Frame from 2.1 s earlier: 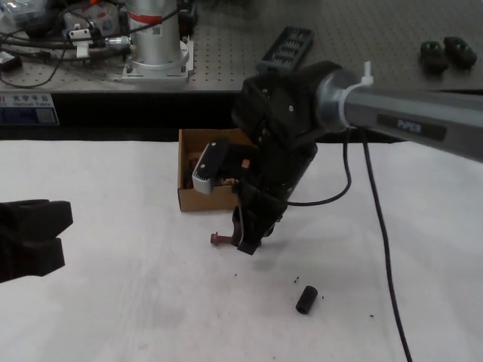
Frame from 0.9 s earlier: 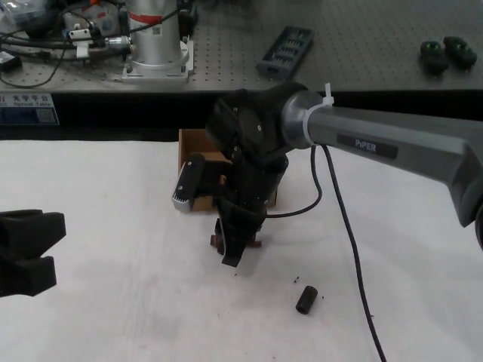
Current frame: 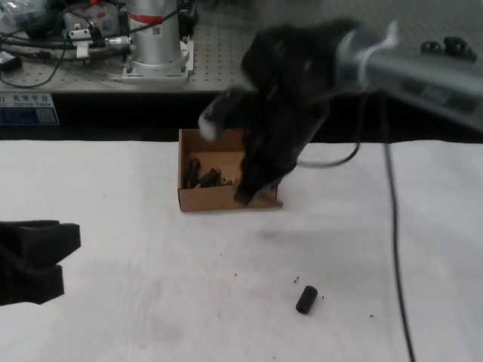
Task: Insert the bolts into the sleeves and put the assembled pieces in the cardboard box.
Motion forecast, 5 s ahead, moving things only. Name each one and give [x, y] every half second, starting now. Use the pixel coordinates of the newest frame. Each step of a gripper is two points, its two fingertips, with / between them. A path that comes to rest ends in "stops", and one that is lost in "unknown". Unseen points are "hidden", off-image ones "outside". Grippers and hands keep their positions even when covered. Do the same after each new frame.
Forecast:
rusty bolt: [259, 193] [320, 91] [348, 145] [374, 198] [383, 215] [383, 239] [383, 246] [383, 247] [388, 245] [419, 242] [426, 247]
robot's left gripper: [55, 234]/[70, 237] [137, 265]/[150, 269] [223, 257]/[236, 263] [269, 272]/[281, 278] [302, 304]/[314, 312] [307, 300]/[322, 309] [308, 294]/[324, 303] [304, 287]/[320, 295] [313, 281]/[331, 286] [310, 289]/[329, 294] [306, 288]/[325, 293]
robot's right gripper: [254, 178]/[257, 175] [311, 78]/[314, 75] [344, 145]/[349, 142] [373, 184]/[376, 183] [381, 205]/[384, 204] [378, 229]/[381, 228] [378, 233]/[381, 232] [378, 233]/[381, 232] [383, 232]/[387, 231] [418, 229]/[422, 228] [421, 237]/[425, 236]

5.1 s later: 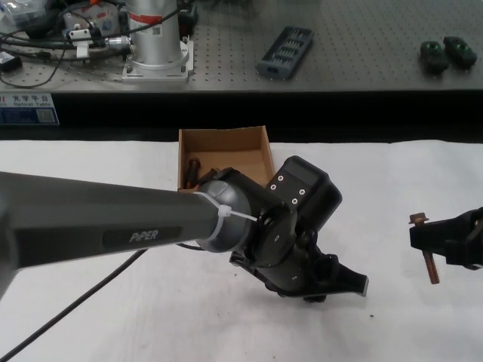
rusty bolt: [426, 248] [426, 250] [426, 250] [423, 241] [391, 218] [307, 218] [257, 225] [259, 241] [255, 254] [245, 263] [219, 274]
black sleeve: hidden hidden hidden hidden hidden hidden [221, 310] [224, 313] [210, 328] [185, 350] [159, 356]
robot's left gripper: [307, 288]/[325, 292] [309, 294]/[327, 298] [313, 295]/[326, 300] [321, 265]/[334, 270] [252, 251]/[266, 255] [215, 309]/[227, 313] [221, 303]/[231, 309] [220, 307]/[230, 313] [213, 318]/[224, 327] [188, 334]/[198, 345] [142, 345]/[153, 356]
robot's right gripper: [421, 237]/[425, 236] [422, 239]/[425, 238] [422, 239]/[426, 238] [422, 229]/[425, 228] [396, 199]/[398, 199] [292, 191]/[294, 190] [243, 207]/[245, 205] [258, 233]/[259, 232] [238, 250]/[240, 248] stops

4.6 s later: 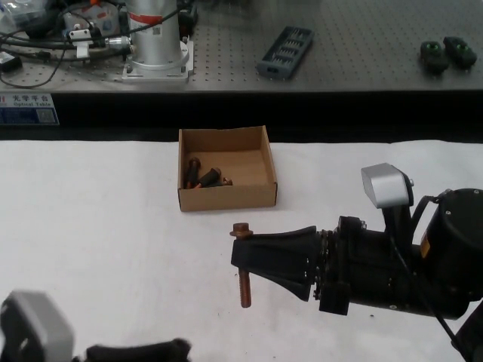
rusty bolt: [243, 265] [214, 277] [184, 289] [160, 299] [157, 304] [158, 304] [175, 290] [192, 275] [220, 287] [245, 297] [260, 303]
black sleeve: [180, 354] [154, 356] [129, 358] [112, 360] [129, 359] [143, 358] [149, 357] [155, 356] [172, 356] [191, 356] [215, 357]
robot's left gripper: [180, 345]/[191, 356] [134, 344]/[146, 355] outside outside outside outside [142, 358]/outside [144, 360]/outside [160, 352]/[171, 360] [181, 358]/outside [210, 352]/outside
robot's right gripper: [238, 250]/[239, 248] [231, 256]/[233, 254] [191, 271]/[193, 268] [149, 278]/[151, 275] [147, 293]/[149, 290] [148, 291]/[150, 288] [158, 278]/[160, 276] [189, 261]/[191, 259] [226, 282]/[228, 280] [237, 282]/[240, 280] [240, 273]/[243, 270]

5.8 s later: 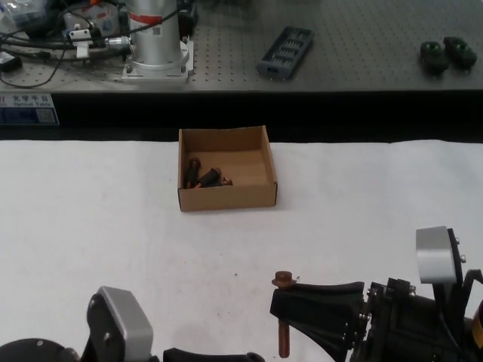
rusty bolt: [284, 314] [284, 312] [284, 310] [283, 311] [283, 311] [284, 309] [284, 307] [285, 304] [286, 299] [280, 289] [244, 260]
black sleeve: [254, 360] [260, 357] [267, 355] hidden [274, 360] [277, 358] [280, 355] [283, 352] [283, 340] [276, 320] [243, 267]
robot's left gripper: outside outside [260, 359]/outside outside outside [274, 360]/outside [274, 359]/outside [273, 352]/outside [269, 331]/[280, 340] [279, 315]/[290, 323] [274, 310]/[286, 318]
robot's right gripper: [278, 300]/[281, 297] [278, 297]/[281, 294] [279, 295]/[281, 293] [278, 296]/[280, 293] [278, 296]/[280, 294] [278, 296]/[281, 293] [278, 296]/[281, 293] [279, 293]/[281, 291] [281, 289]/[283, 287] [281, 298]/[283, 295] [286, 304]/[290, 295]

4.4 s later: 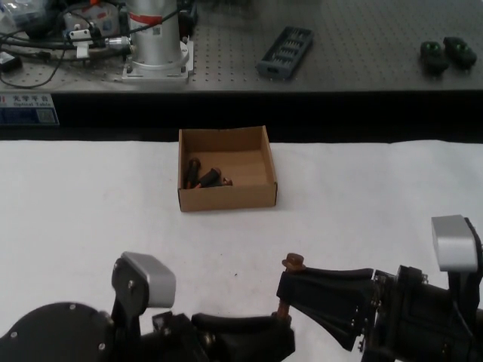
rusty bolt: [287, 295] [251, 266] [221, 235] [217, 196] [215, 164] [217, 159] [217, 165] [219, 169] [222, 173] stops
black sleeve: [282, 331] [250, 278] [223, 228] [218, 190] [216, 159] [219, 154] [221, 161] [223, 166] [226, 171] stops
robot's left gripper: [272, 326]/[283, 334] [276, 314]/[288, 322] [215, 214]/[227, 217] [240, 163]/[250, 166] [213, 148]/[222, 151] [220, 163]/[228, 167] [216, 152]/[233, 162] [222, 97]/[238, 103] [58, 106]/[61, 106] [59, 250]/[59, 250] [78, 303]/[79, 303]
robot's right gripper: [281, 290]/[283, 288] [278, 312]/[285, 298] [339, 285]/[340, 282] [347, 289]/[347, 284] [345, 303]/[344, 300] [345, 307]/[344, 304] [345, 312]/[344, 308] [390, 232]/[389, 230] outside outside outside

